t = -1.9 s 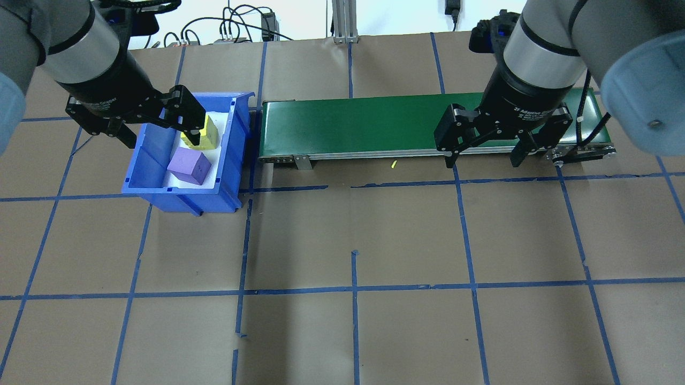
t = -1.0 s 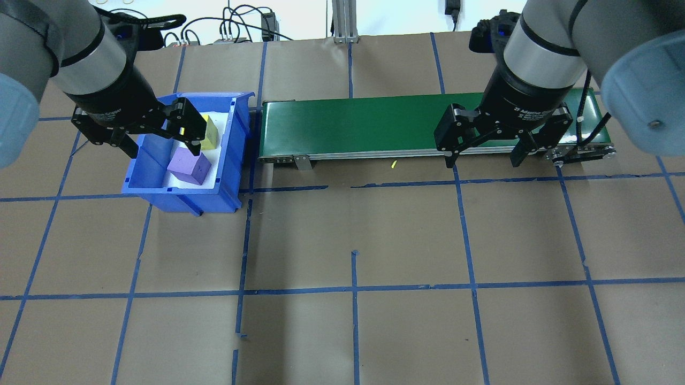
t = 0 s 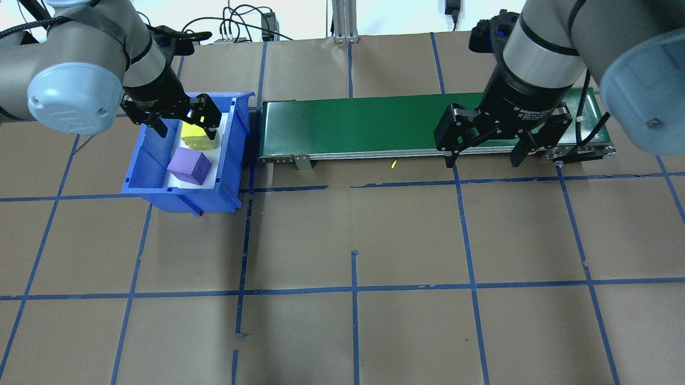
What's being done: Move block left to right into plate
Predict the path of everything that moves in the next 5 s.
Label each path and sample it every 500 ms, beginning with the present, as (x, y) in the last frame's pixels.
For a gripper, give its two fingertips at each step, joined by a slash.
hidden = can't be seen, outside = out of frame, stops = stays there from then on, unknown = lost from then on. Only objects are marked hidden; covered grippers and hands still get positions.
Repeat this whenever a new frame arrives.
purple cube: (188, 166) (188, 166) (188, 166) (188, 166) (189, 167) (184, 156) (198, 125) (218, 113) (288, 120) (294, 127) (303, 128)
left gripper: (164, 136)/(212, 138) (161, 144)/(205, 148) (161, 150)/(204, 155) (168, 157)/(205, 161) (173, 160)/(205, 165) (168, 148)/(198, 153) (179, 114)/(210, 120) (199, 102)/(231, 107) (272, 112)/(301, 114) (276, 119)/(308, 119) (268, 114)/(312, 110)
right gripper: (449, 167)/(515, 166) (449, 167)/(515, 166) (452, 166)/(517, 165) (452, 167)/(517, 165) (450, 153)/(512, 150) (454, 133)/(517, 129) (471, 130)/(538, 121) (476, 131)/(542, 122) (468, 126)/(535, 121) stops

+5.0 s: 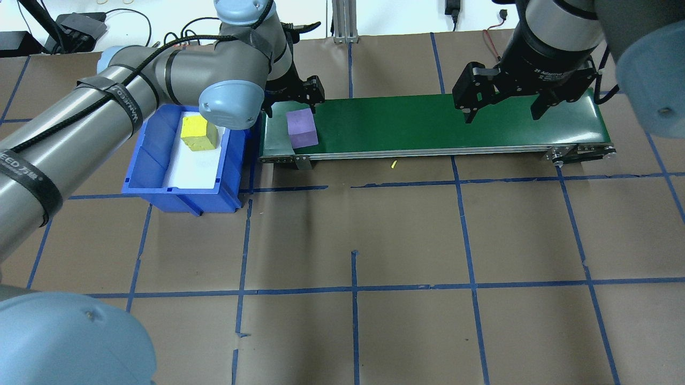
purple cube: (302, 128) (315, 127) (329, 126) (346, 126) (362, 125) (375, 125) (386, 124) (400, 124) (418, 122) (432, 122) (446, 122)
yellow cube: (199, 133) (199, 133) (199, 133) (199, 133) (198, 131) (193, 121) (193, 104) (231, 100) (279, 113) (289, 129) (299, 132)
left gripper: (270, 114)/(314, 111) (237, 103)/(283, 100) (186, 104)/(231, 104) (181, 123)/(222, 122) (179, 131)/(214, 131) (176, 118)/(204, 121) (174, 100)/(204, 104) (213, 95)/(242, 99) (262, 109)/(290, 112) (270, 126)/(303, 126) (264, 116)/(306, 113)
right gripper: (468, 122)/(535, 119) (469, 122)/(536, 119) (466, 122)/(533, 119) (467, 121)/(534, 118) (468, 121)/(536, 118) (470, 120)/(537, 116) (474, 114)/(540, 112) (511, 102)/(569, 101) (563, 100)/(607, 100) (566, 109)/(599, 111) (556, 109)/(587, 112)

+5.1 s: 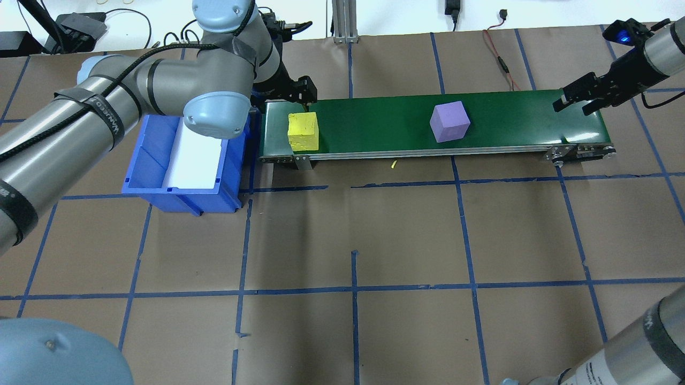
purple cube: (449, 122) (460, 121) (477, 121) (491, 121) (506, 121) (525, 120) (616, 105) hidden hidden hidden hidden
yellow cube: (303, 132) (314, 131) (330, 130) (344, 129) (359, 128) (372, 128) (387, 127) (402, 126) (415, 126) (428, 125) (447, 125)
left gripper: (262, 111)/(306, 108) (222, 103)/(269, 100) (134, 120)/(191, 114) (120, 131)/(181, 125) (125, 137)/(187, 134) stops
right gripper: (555, 109)/(585, 112) (537, 105)/(568, 107) (499, 102)/(531, 106) (494, 107)/(528, 109) (491, 114)/(528, 112) (508, 127)/(538, 115) (599, 113)/(627, 104) outside outside outside outside

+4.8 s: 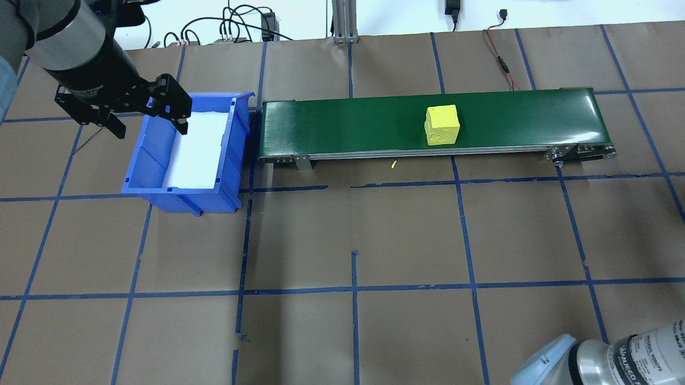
yellow cube: (442, 125) (456, 124) (472, 124) (486, 123) (501, 123) (516, 123) (545, 119) (622, 133) hidden hidden hidden
right gripper: outside outside outside (579, 122)/(615, 121) (531, 115)/(566, 116) (499, 116)/(535, 114) (527, 121)/(560, 111) (605, 134)/(633, 121) outside outside outside

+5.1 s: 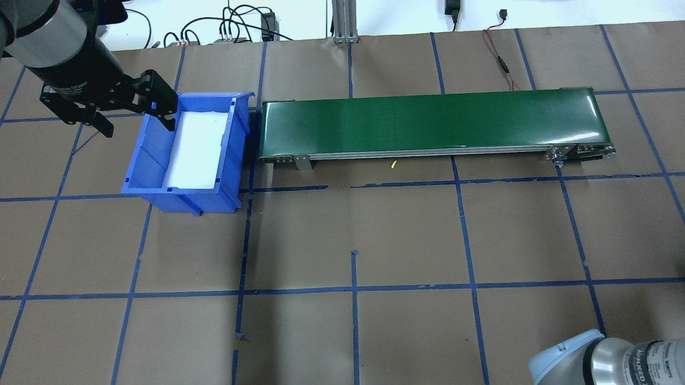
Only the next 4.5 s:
right gripper: outside outside outside outside outside outside (595, 109)/(648, 94) (481, 110)/(542, 102) (466, 107)/(531, 105) (472, 106)/(541, 106)

